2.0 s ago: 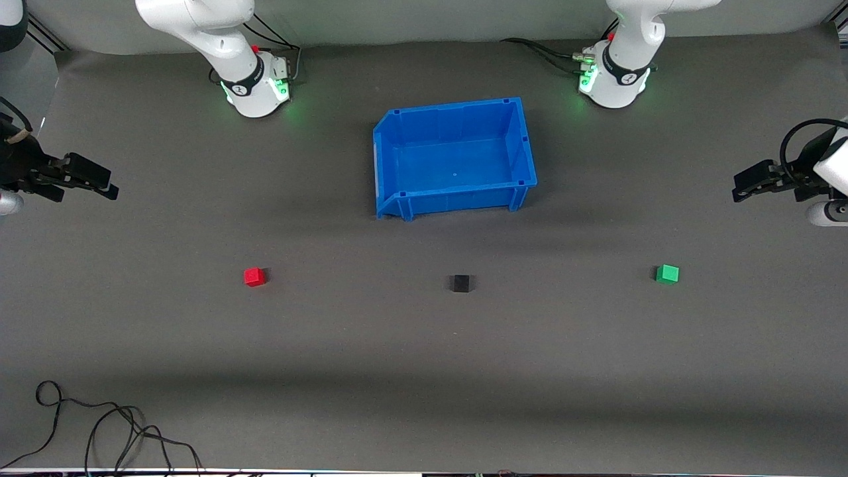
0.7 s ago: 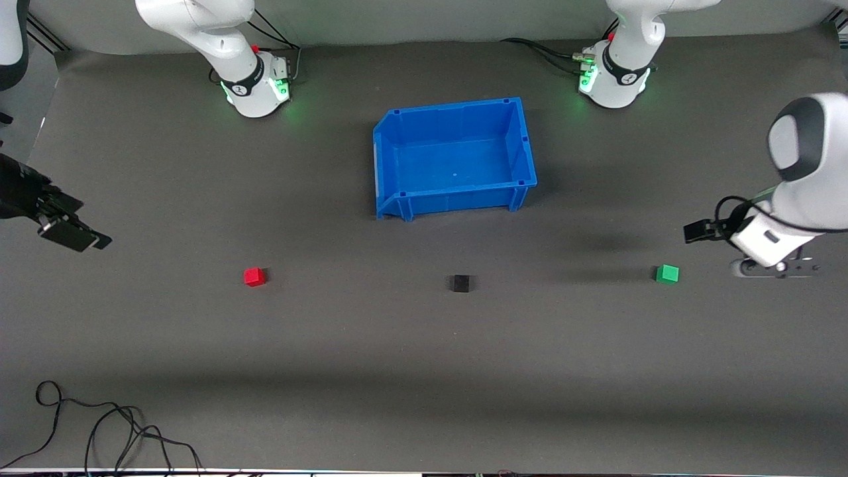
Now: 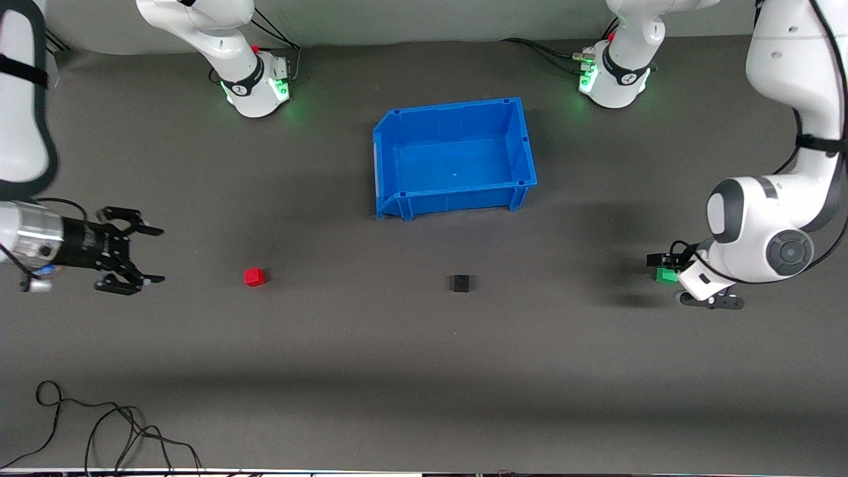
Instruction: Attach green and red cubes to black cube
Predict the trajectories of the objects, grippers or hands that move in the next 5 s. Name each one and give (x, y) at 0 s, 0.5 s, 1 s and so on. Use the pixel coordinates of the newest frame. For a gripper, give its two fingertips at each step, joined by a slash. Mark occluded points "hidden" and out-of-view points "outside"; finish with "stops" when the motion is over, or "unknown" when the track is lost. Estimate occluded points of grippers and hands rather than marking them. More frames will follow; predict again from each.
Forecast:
red cube: (254, 277) (254, 277) (254, 277) (254, 277) (254, 278) (267, 281) (324, 277) (382, 272) (407, 275) (428, 279) (442, 283)
green cube: (668, 274) (668, 274) (668, 274) (668, 274) (667, 275) (660, 278) (637, 282) (614, 286) (569, 288) (520, 289) (486, 289)
robot's left gripper: (651, 263)/(688, 266) (647, 273)/(683, 277) (646, 275)/(675, 278) (654, 279)/(670, 281) (658, 283)/(673, 284) (660, 285)/(674, 280) (636, 295)/(649, 285) (610, 297)/(620, 284) (556, 295)/(561, 280) (513, 307)/(512, 291) (483, 298)/(481, 283)
robot's right gripper: (161, 235)/(162, 278) (229, 255)/(223, 292) (249, 259)/(245, 291) (252, 262)/(249, 293) (254, 272)/(253, 286) (257, 280)/(256, 294) (314, 279)/(313, 294) (383, 267)/(383, 282) (419, 266)/(418, 281) (437, 269)/(436, 284) (442, 279)/(441, 293)

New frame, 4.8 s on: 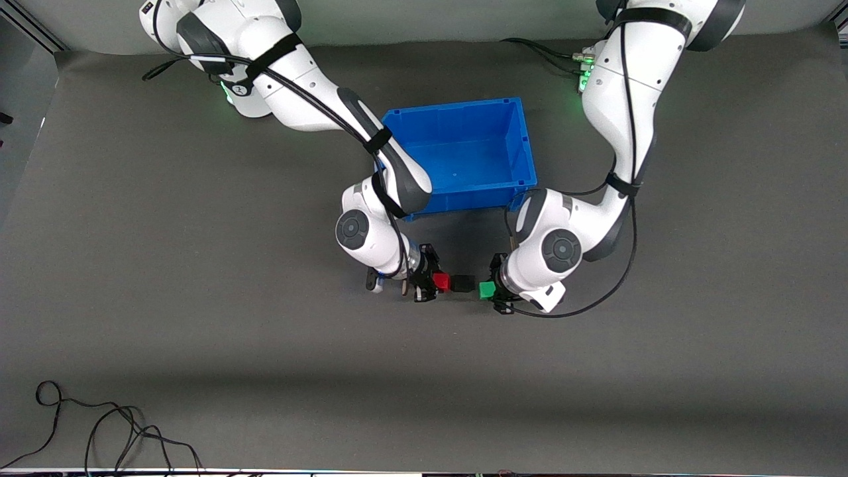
robot's left gripper: (490, 299)/(488, 284) (481, 294)/(479, 280) (479, 293)/(477, 279) (479, 298)/(476, 275) (509, 294)/(515, 256) (615, 290)/(633, 252) (699, 256)/(731, 226) (718, 226)/(761, 205) (715, 198)/(768, 194) (719, 190)/(775, 190) (722, 197)/(778, 196)
robot's right gripper: (441, 277)/(440, 292) (446, 279)/(445, 293) (448, 277)/(446, 293) (442, 278)/(442, 305) (389, 270)/(396, 308) (293, 243)/(314, 280) (195, 214)/(230, 241) (99, 207)/(146, 216) (51, 209)/(103, 209) (55, 205)/(107, 205) (58, 204)/(109, 204)

